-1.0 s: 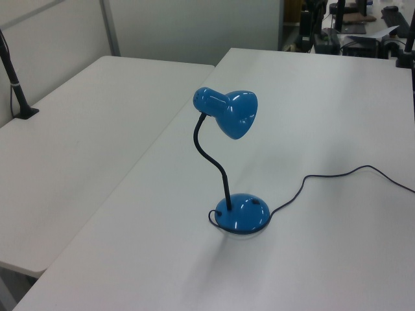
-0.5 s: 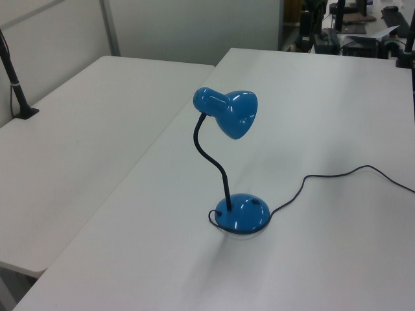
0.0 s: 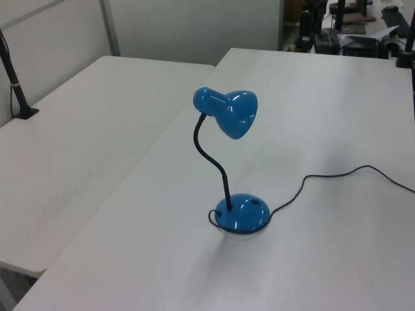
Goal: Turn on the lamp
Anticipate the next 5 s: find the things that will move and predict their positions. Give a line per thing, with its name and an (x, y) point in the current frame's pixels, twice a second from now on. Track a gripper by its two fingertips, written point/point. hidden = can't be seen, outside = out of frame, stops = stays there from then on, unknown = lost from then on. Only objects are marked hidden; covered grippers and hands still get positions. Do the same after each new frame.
gripper: (318, 33)/(308, 48) (316, 39)/(309, 49) (311, 49)/(311, 49) (305, 63)/(304, 63) (293, 115)/(293, 115) (280, 162)/(280, 162) (265, 187)/(265, 187) (257, 200)/(257, 200) (256, 198)/(256, 198) (256, 200)/(256, 200) (253, 201)/(253, 201)

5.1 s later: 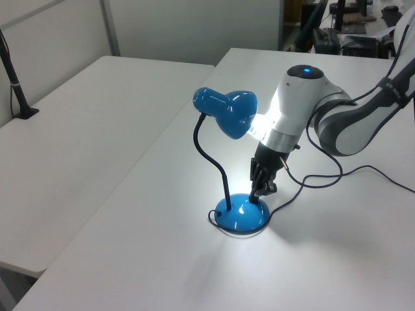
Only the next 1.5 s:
gripper: (253, 200)/(253, 200) (271, 173)/(271, 173) (293, 119)/(293, 119) (301, 74)/(299, 78)

